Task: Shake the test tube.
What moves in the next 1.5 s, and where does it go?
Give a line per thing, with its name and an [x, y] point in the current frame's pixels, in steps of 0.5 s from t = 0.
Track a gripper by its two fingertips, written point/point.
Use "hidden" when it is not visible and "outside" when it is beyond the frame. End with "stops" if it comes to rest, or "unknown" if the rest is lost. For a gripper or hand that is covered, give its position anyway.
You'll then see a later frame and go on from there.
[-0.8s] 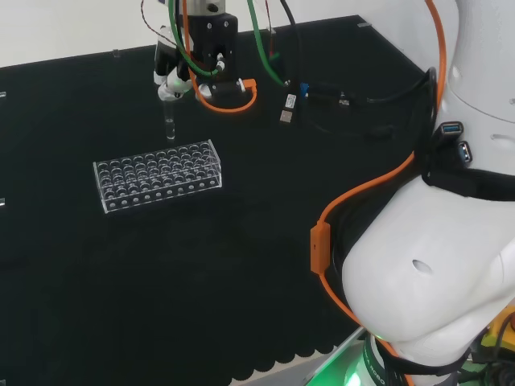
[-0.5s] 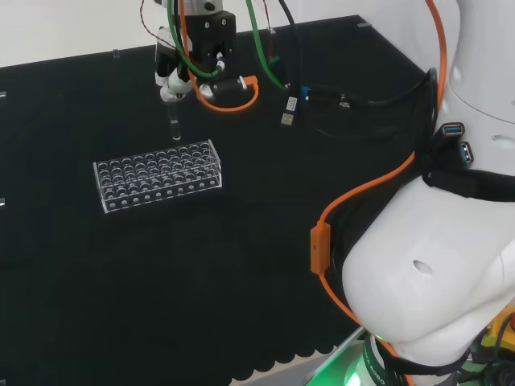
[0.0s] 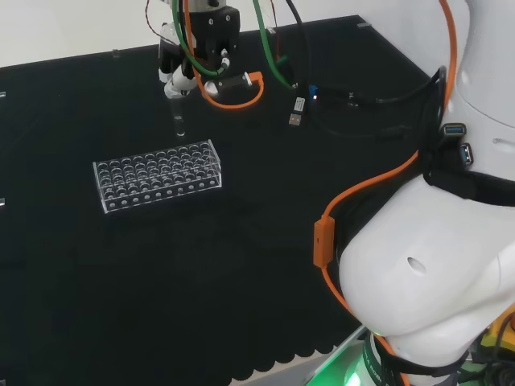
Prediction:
clear test tube: [176, 110] [198, 89] [215, 74] [150, 80]
robot gripper: [173, 92]/[167, 80] [194, 72]/[188, 58] [211, 56]/[206, 43] [149, 60]/[146, 47]

